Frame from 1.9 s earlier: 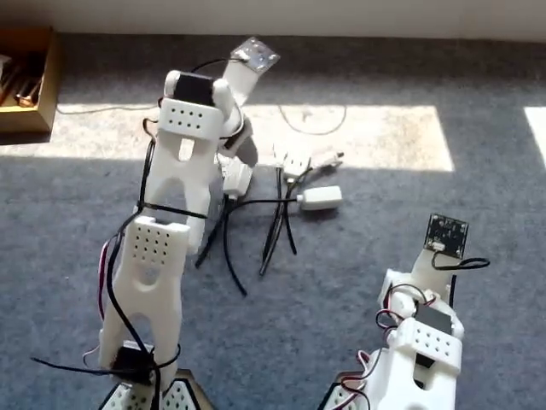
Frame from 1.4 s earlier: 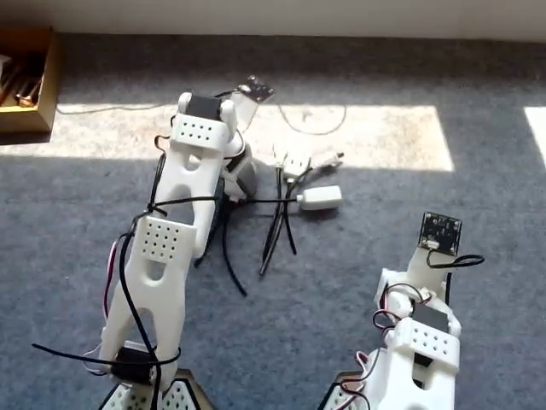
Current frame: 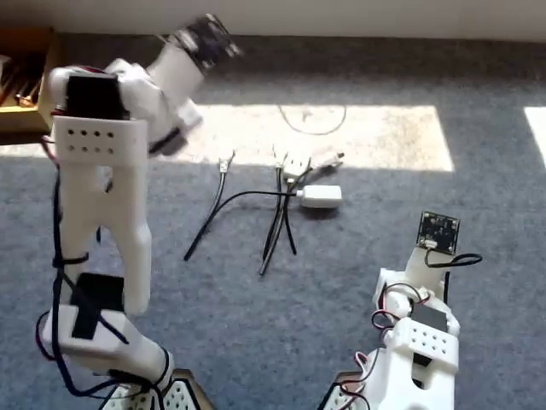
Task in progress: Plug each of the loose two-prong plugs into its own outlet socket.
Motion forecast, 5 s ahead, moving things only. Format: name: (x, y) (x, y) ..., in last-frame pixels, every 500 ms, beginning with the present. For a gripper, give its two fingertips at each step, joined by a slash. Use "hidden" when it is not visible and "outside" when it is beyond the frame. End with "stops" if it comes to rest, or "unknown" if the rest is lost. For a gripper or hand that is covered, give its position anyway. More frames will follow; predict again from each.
white outlet socket with black cord: (183, 120) (202, 206) (222, 293) (231, 328) stops
white two-prong plug with black cord: (225, 164) (225, 164) (225, 164) (225, 164) (225, 164) (225, 164) (226, 162) (227, 157) (228, 151) hidden (340, 301)
left gripper: (160, 134)/(177, 153) (183, 210)/(193, 233) (206, 286)/(209, 314) (215, 316)/(213, 365) (164, 260)/(190, 289) (145, 202)/(199, 204) (198, 168)/(234, 178) (210, 159)/(234, 167) (222, 151)/(235, 157) (321, 231)/(319, 245) (336, 293)/(335, 311)
right gripper: (399, 301)/(412, 304) (398, 301)/(411, 304) (396, 301)/(409, 303) (394, 301)/(407, 302) (380, 287)/(394, 287) (371, 281)/(385, 279) (388, 301)/(401, 301) (388, 302)/(401, 302) (388, 303)/(401, 303) (395, 303)/(408, 305) (398, 304)/(410, 306)

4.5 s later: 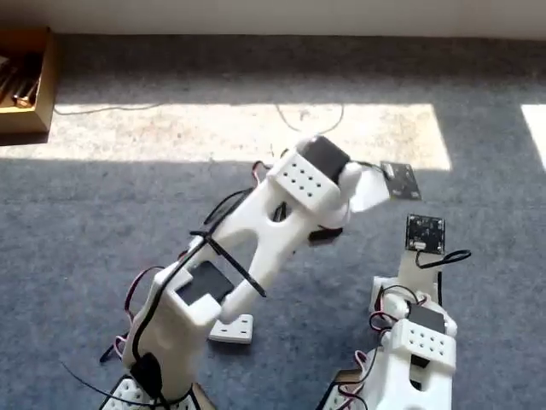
left gripper: (321, 231)/(319, 245) (336, 293)/(335, 311) (234, 177)/(259, 198) (197, 192)/(227, 205) (161, 207)/(195, 212) (139, 216)/(176, 216) (139, 216)/(176, 216) (139, 216)/(176, 216) (139, 216)/(176, 216) (132, 210)/(173, 211) (94, 181)/(156, 183)
right gripper: (395, 303)/(408, 305) (398, 304)/(410, 306) (390, 304)/(403, 304) (365, 305)/(375, 293) (341, 307)/(348, 281) (324, 306)/(328, 274) (327, 304)/(327, 274) (338, 297)/(337, 274) (338, 297)/(337, 279) (331, 285)/(332, 273) (301, 239)/(307, 231)

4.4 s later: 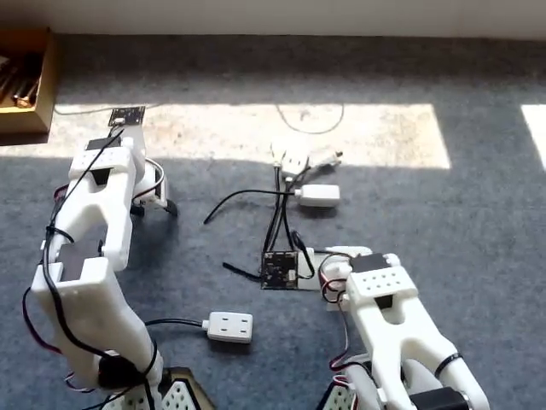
white two-prong plug with black cord: hidden hidden hidden (258, 173) (248, 193) (237, 213) (241, 227) hidden (254, 225) (247, 237) (241, 251)
white outlet socket with black cord: (320, 196) hidden hidden hidden hidden (331, 173) stops
left gripper: (139, 216)/(176, 216) (102, 187)/(160, 189) (64, 158)/(143, 161) (44, 140)/(138, 148) (96, 168)/(178, 190) (147, 196)/(218, 233) (167, 205)/(235, 246) (167, 208)/(239, 245) (177, 221)/(245, 262) (168, 217)/(238, 257) (154, 213)/(226, 248)
right gripper: (337, 294)/(337, 282) (307, 248)/(312, 239) (277, 203)/(287, 196) (250, 170)/(265, 166) (239, 190)/(254, 185) (227, 209)/(242, 204) (233, 229)/(249, 222) (243, 244)/(259, 234) (245, 222)/(261, 216) (244, 242)/(258, 234) (242, 262)/(255, 252)

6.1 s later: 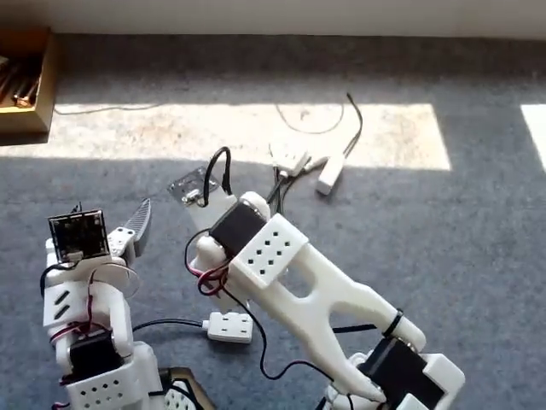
white outlet socket with black cord: (231, 328) (231, 328) (231, 328) (231, 328) (231, 328) (231, 328) (231, 328) (231, 328) (231, 328) (232, 302) (232, 302)
white two-prong plug with black cord: (225, 302) (230, 317) (235, 316) hidden hidden hidden hidden hidden hidden hidden (253, 284)
left gripper: (80, 202)/(149, 198) (70, 205)/(139, 198) (63, 207)/(133, 198) (63, 207)/(133, 198) (63, 207)/(133, 198) (63, 207)/(133, 198) (63, 207)/(133, 198) (65, 207)/(134, 198) (65, 207)/(134, 198) (62, 208)/(132, 199) (123, 210)/(185, 233)
right gripper: (228, 303)/(240, 294) (231, 314)/(246, 308) (234, 314)/(251, 311) (230, 315)/(247, 311) (228, 318)/(245, 313) (226, 320)/(243, 315) (229, 321)/(246, 316) (234, 323)/(250, 316) (237, 323)/(253, 314) (256, 327)/(273, 309) (362, 237)/(392, 235)

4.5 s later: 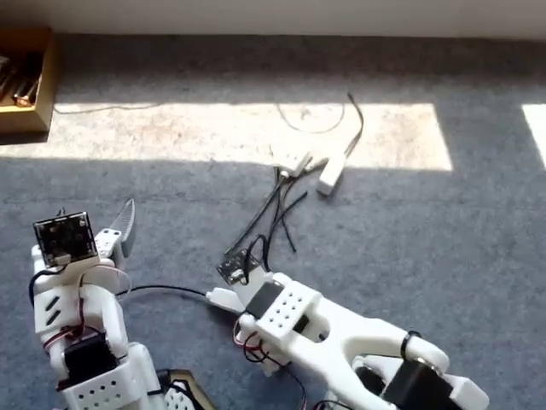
white outlet socket with black cord: (232, 302) (232, 302) (232, 302) (232, 302) (230, 287) (164, 230) (43, 188) (11, 210) (26, 219) stops
white two-prong plug with black cord: hidden (253, 284) (253, 284) (253, 284) (253, 284) hidden hidden hidden (7, 198) (10, 201) (11, 202)
left gripper: (62, 208)/(132, 199) (123, 210)/(185, 233) (194, 254)/(215, 308) (215, 278)/(221, 324) (224, 277)/(223, 311) (154, 225)/(161, 251) (31, 187)/(43, 207) (0, 208)/(16, 226) (40, 200)/(78, 224) (139, 165)/(183, 193) (258, 143)/(298, 167)
right gripper: (256, 327)/(273, 309) (362, 237)/(392, 235) (419, 222)/(446, 226) (395, 283)/(414, 284) (384, 307)/(401, 307) (384, 307)/(401, 307) stops

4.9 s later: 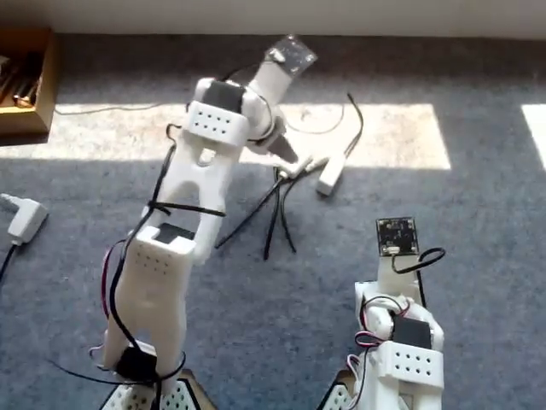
white outlet socket with black cord: (295, 162) (295, 162) (293, 153) (267, 142) (236, 165) (263, 263) (256, 279) (249, 295) (244, 307) (242, 303) (239, 301)
white two-prong plug with black cord: (320, 160) (320, 160) (317, 151) (286, 142) (255, 176) (281, 282) (275, 302) (269, 322) (264, 338) stops
white two-prong plug with black cord: (276, 156) hidden hidden hidden (248, 134) stops
left gripper: (255, 138)/(297, 162) (271, 160)/(303, 185) (275, 156)/(291, 173) (249, 149)/(263, 164) (217, 173)/(230, 190) (250, 257)/(250, 283) (243, 270)/(244, 300) (237, 283)/(239, 317) (233, 293)/(235, 329) (235, 291)/(239, 324) (237, 291)/(237, 330)

